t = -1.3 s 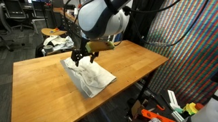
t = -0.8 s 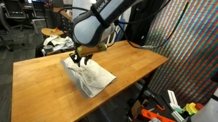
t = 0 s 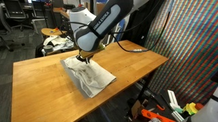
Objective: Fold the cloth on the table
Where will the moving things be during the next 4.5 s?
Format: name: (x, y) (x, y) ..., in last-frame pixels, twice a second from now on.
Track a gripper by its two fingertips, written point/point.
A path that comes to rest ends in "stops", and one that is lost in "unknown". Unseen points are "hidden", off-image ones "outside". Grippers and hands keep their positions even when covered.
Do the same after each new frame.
gripper: (88, 62)/(86, 63) (90, 63)/(88, 64) (91, 63)/(89, 64) (93, 62)/(92, 63) (94, 62)/(92, 63) (94, 59)/(89, 61) (97, 50)/(86, 50) (105, 47)/(95, 48) (111, 45)/(100, 48) (111, 47)/(100, 49)

